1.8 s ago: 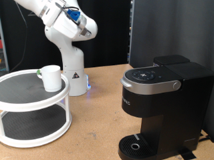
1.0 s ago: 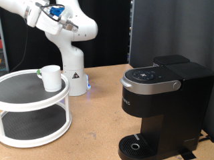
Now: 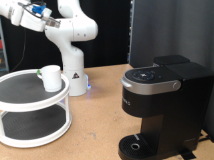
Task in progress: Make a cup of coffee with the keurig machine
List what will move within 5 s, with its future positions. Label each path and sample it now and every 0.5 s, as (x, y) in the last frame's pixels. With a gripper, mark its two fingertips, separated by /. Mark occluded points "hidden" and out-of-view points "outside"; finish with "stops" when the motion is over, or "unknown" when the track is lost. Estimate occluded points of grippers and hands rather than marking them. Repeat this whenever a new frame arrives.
gripper: (67, 27)/(67, 27) (56, 25)/(56, 25) (44, 30)/(44, 30) (40, 35)/(40, 35) (39, 37)/(39, 37) (39, 48)/(39, 48) (38, 56)/(38, 56) (37, 63)/(39, 61) (34, 71)/(42, 63) (37, 77)/(45, 68) (38, 79)/(47, 70)

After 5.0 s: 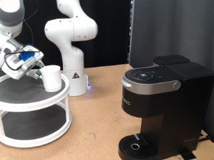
white mug with green-marked handle: (51, 78) (52, 77) (53, 75) (54, 67) (56, 59) (59, 65) (71, 73) (84, 82) (87, 89) (91, 100) (96, 111)
gripper: (38, 79)/(47, 70) (39, 77)/(46, 71) (42, 75)/(43, 74) (43, 73)/(43, 73) (43, 64)/(44, 63) (44, 55)/(45, 54) (49, 65)/(50, 64) (63, 73)/(64, 72) (75, 81)/(76, 80) (76, 86)/(77, 85) (81, 98)/(82, 97)

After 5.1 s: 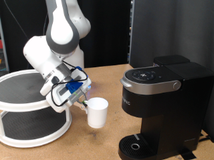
white mug with green-marked handle: (97, 113) (102, 117) (109, 121) (120, 122) (127, 125) (131, 130) (132, 135) (131, 137) stops
gripper: (82, 100)/(83, 99) (87, 108)/(88, 107) (92, 112)/(93, 111) (100, 115)/(101, 114) (110, 116)/(111, 115) (117, 119)/(118, 118) (120, 125)/(121, 123) (122, 128)/(122, 127) (120, 131)/(125, 123) (110, 127)/(118, 113) (103, 116)/(111, 102)

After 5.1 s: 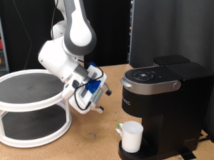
gripper: (103, 116)/(110, 102) (104, 107)/(110, 92) (105, 95)/(110, 80) (114, 77)/(117, 61) (116, 56)/(119, 43) (116, 39)/(119, 27) (119, 41)/(117, 34) (120, 43)/(114, 36) (127, 37)/(117, 31) (137, 36)/(125, 29) (140, 40)/(127, 32)

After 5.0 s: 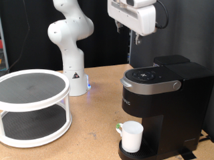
gripper: (140, 40)/(127, 32) (138, 43)/(124, 34) (146, 40)/(132, 32) (155, 44)/(140, 37) (156, 53)/(142, 44) (151, 62)/(145, 58) (142, 74)/(142, 74) (142, 74)/(142, 74) (140, 74)/(140, 74) (139, 75)/(139, 75) (138, 74)/(137, 74)

